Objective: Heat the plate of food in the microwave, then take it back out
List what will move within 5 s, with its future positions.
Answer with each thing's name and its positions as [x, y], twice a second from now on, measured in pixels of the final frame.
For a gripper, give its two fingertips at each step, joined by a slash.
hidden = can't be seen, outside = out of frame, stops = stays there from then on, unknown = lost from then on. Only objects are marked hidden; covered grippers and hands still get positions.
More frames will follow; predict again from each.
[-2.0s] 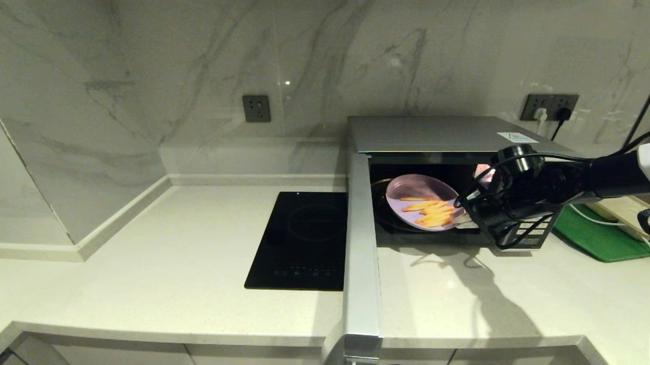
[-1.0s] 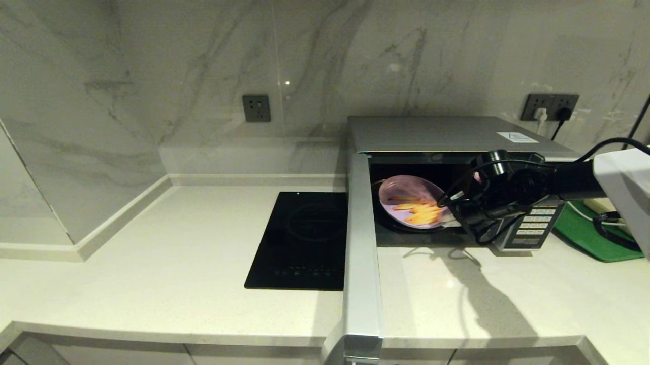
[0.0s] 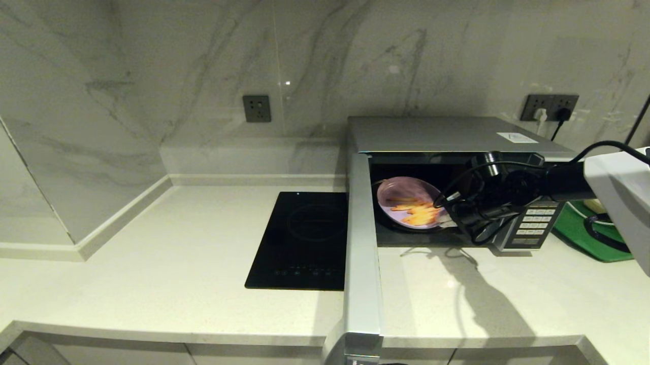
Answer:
robot's right gripper: [445, 215]/[446, 215] [447, 212]/[447, 213] [442, 208]/[448, 216] [439, 197]/[455, 219] [452, 203]/[478, 233] [534, 249]/[555, 266] [623, 225]/[625, 226] [483, 201]/[485, 201] [389, 223]/[390, 222] [350, 229]/[352, 229] [336, 232]/[337, 231]

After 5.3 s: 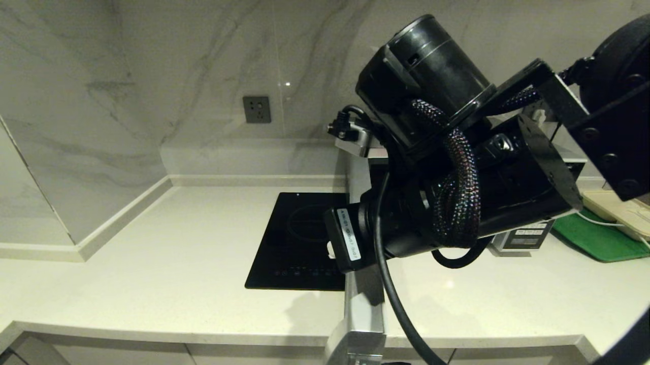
microwave door: [362, 269] [419, 273] [451, 255] [454, 225] [447, 209] [450, 211] [446, 207] stops
robot's right gripper: [341, 235]/[343, 235] [405, 239]/[407, 238] [496, 215]/[498, 215] [551, 192]/[553, 192] [542, 180]/[543, 181] [529, 177]/[531, 177] [524, 169]/[525, 169] [520, 161]/[521, 162] [516, 157]/[517, 158] [535, 163]/[536, 163] [599, 216]/[600, 217]

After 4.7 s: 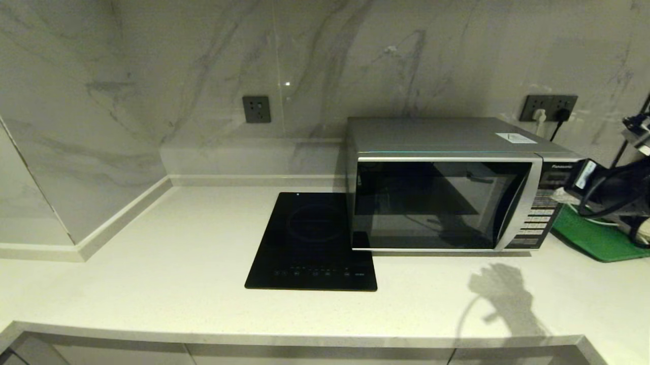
robot's right gripper: [560, 187]/[561, 188] [606, 243]/[607, 244] [583, 275]/[583, 276] [542, 260]/[542, 261] [532, 246]/[533, 247] [530, 243]/[530, 243] [529, 243]/[529, 243] [526, 239]/[526, 240] [526, 236]/[526, 237] [524, 233]/[524, 234] [529, 247]/[529, 248]

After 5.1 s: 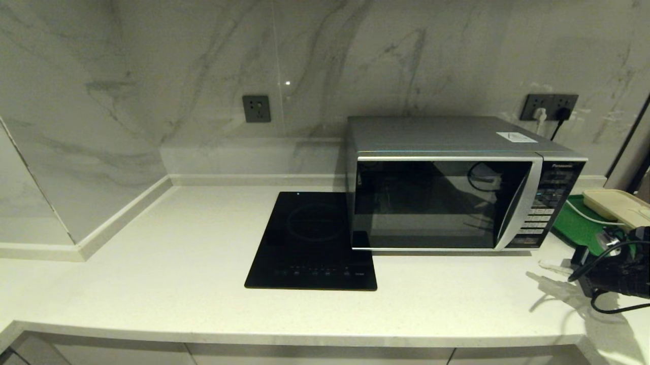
robot's right gripper: [538, 256]/[538, 257] [594, 228]/[594, 229] outside outside outside outside outside stops

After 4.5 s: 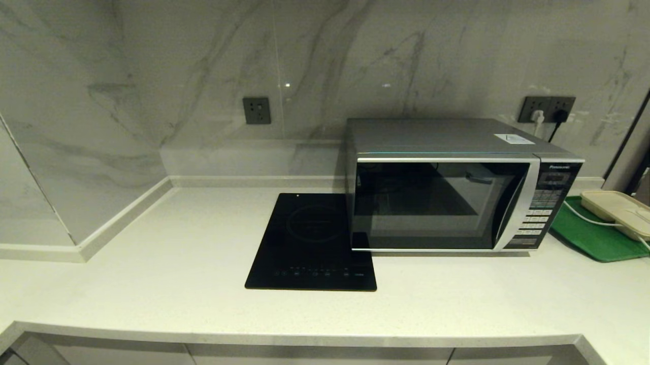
robot's right gripper: outside outside outside outside outside [637, 196]/[639, 196] [566, 214]/[580, 215] [523, 215]/[566, 221] [523, 210]/[572, 219] [514, 207]/[564, 216] [511, 200]/[559, 210]

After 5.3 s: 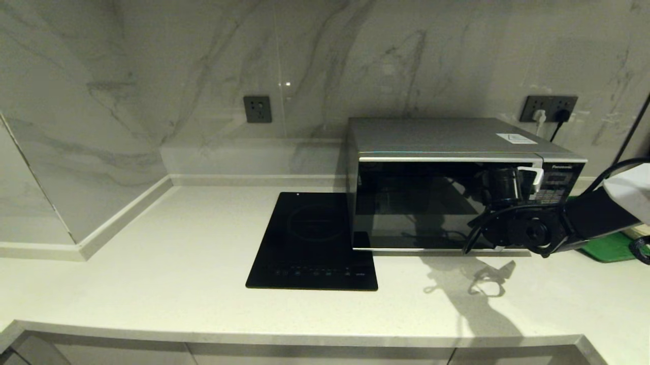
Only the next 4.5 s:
microwave door: [443, 204] [447, 206] [451, 208] [454, 210] stops
robot's right gripper: [516, 202]/[563, 213] [526, 202]/[574, 214] [538, 210]/[590, 227] [524, 225]/[580, 240] [501, 224]/[536, 229] [579, 165]/[581, 166] [544, 137]/[545, 138] [530, 146]/[531, 147] [529, 144]/[530, 145] [528, 140]/[529, 141]

